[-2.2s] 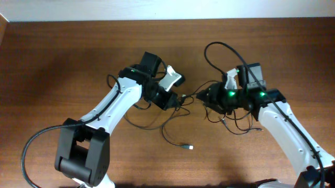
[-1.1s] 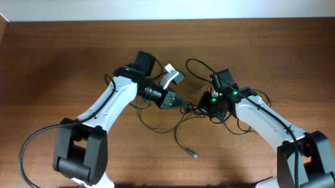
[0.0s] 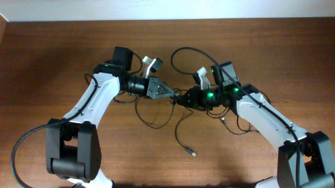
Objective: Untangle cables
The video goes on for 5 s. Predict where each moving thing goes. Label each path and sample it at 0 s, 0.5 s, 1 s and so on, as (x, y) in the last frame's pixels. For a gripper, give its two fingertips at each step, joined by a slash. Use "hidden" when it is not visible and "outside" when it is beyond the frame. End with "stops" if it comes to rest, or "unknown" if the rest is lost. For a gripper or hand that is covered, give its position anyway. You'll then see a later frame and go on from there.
thin black cable with silver plug: (218, 110) (219, 109) (218, 109) (211, 107) (209, 107) stops
thin black cable with blue plug: (211, 109) (211, 108) (210, 108) (204, 108) (202, 108) stops
robot's left gripper: (173, 93)/(173, 93) (173, 90)/(173, 90) (169, 92)/(169, 92) (165, 96)/(165, 96) (149, 98)/(159, 99) (145, 95)/(163, 97) (145, 95)/(163, 97) (145, 95)/(163, 97) (149, 93)/(160, 95) (139, 93)/(141, 93) (156, 103)/(167, 107)
robot's right gripper: (179, 103)/(182, 104) (179, 100)/(182, 102) (180, 105)/(183, 107) (191, 97)/(200, 101) (197, 103)/(213, 109) (197, 103)/(214, 109) (197, 103)/(214, 109) (197, 103)/(214, 109) (199, 106)/(206, 110) (185, 103)/(189, 103) (189, 105)/(193, 106)

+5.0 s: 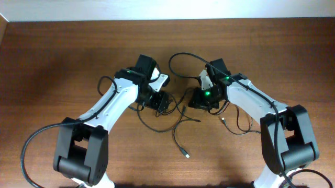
thin black cable with silver plug: (208, 108) (208, 108) (210, 107) (211, 107) (211, 107) (211, 107) (209, 108) (206, 109) (205, 109) (204, 109) (206, 91)
thin black cable with blue plug: (202, 109) (202, 109) (203, 106) (205, 106) (205, 106) (205, 106) (202, 108) (198, 110) (196, 110) (195, 110) (198, 101)
robot's left gripper: (156, 103)/(167, 107) (166, 107)/(174, 110) (162, 97)/(162, 97) (166, 94)/(167, 94) (166, 94)/(167, 94) (166, 94)/(167, 94) (166, 94)/(167, 94) (147, 93)/(156, 96) (138, 91)/(159, 97) stops
robot's right gripper: (189, 105)/(193, 106) (188, 105)/(193, 106) (186, 103)/(191, 104) (184, 84)/(190, 88) (177, 92)/(184, 96) (183, 90)/(192, 95) (184, 93)/(188, 95) (189, 87)/(194, 90) (202, 88)/(209, 92) (187, 84)/(189, 86) (188, 62)/(188, 62)

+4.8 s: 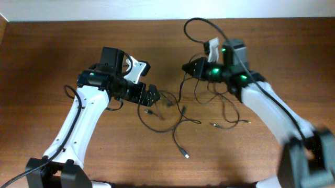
thin black cable with silver plug: (202, 94) (213, 86) (224, 77) (225, 78) (233, 86) (246, 99) (264, 118) (259, 124) (249, 124) stops
thin black cable with blue plug: (197, 102) (199, 99) (202, 97) (205, 97) (201, 103) (192, 112) (169, 111) (160, 116) (163, 120) stops
robot's left gripper: (138, 91)/(159, 97) (138, 91)/(159, 97) (149, 92)/(169, 98) (194, 86)/(206, 97) (189, 101)/(189, 101) (163, 107)/(163, 107) (130, 102)/(130, 102) (154, 96)/(154, 96) (155, 94)/(179, 97) stops
robot's right gripper: (183, 68)/(183, 68) (187, 53)/(187, 53) (238, 39)/(238, 39) (236, 42)/(236, 42) (236, 42)/(236, 42) (288, 70)/(288, 70) (326, 97)/(326, 97) (315, 103)/(315, 103) (270, 95)/(275, 99) (265, 102)/(289, 115) (254, 101)/(275, 113)

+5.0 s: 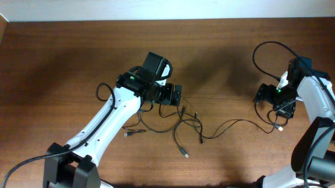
thin black cable with silver plug: (249, 122) (248, 123) (245, 124) (240, 125) (240, 127) (242, 132) (242, 129) (248, 133) (248, 133) (248, 133) (240, 128)
robot's right gripper: (254, 101)/(275, 113) (253, 111)/(269, 117) (230, 114)/(243, 124) (214, 114)/(225, 124) (219, 119)/(223, 123) (230, 114)/(232, 115) (242, 112)/(269, 120) (249, 113)/(273, 117) (241, 117)/(251, 117) (236, 130)/(257, 129) (241, 118)/(244, 118)

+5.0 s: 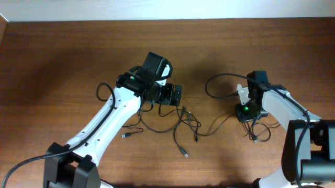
thin black cable with silver plug: (240, 128) (239, 118) (238, 113) (233, 118) (236, 113) (239, 108) (239, 105) (235, 105) (235, 106) (261, 100) (301, 87)
robot's right gripper: (241, 118)/(244, 118) (252, 92)/(252, 92) (230, 116)/(244, 117) (223, 119)/(223, 119) (255, 80)/(255, 80) (250, 87)/(278, 92) (262, 104)/(278, 112) (241, 97)/(251, 101) (232, 99)/(249, 104) (247, 109)/(247, 109) outside

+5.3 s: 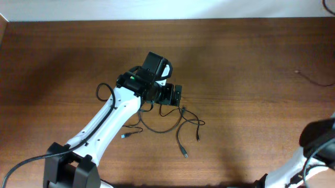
thin black cable with silver plug: (326, 80) (316, 83) (309, 88) (301, 93) stops
thin black cable with blue plug: (161, 119) (161, 119) (161, 119) (161, 119) (161, 118) (161, 118) (161, 118) (165, 120) (176, 127) (178, 127) (179, 127)
robot's left gripper: (155, 94)/(179, 97) (155, 94)/(179, 97) (155, 94)/(179, 97) (147, 89)/(172, 92) (87, 103)/(111, 91) (73, 108)/(95, 94) stops
robot's right gripper: outside (302, 73)/(327, 84) (264, 69)/(282, 81) (211, 85)/(230, 90) (163, 96)/(181, 91) (132, 101)/(151, 98) (138, 105)/(138, 105) (144, 99)/(144, 99) (166, 114)/(166, 114) (172, 120)/(177, 117) (166, 123)/(181, 117)

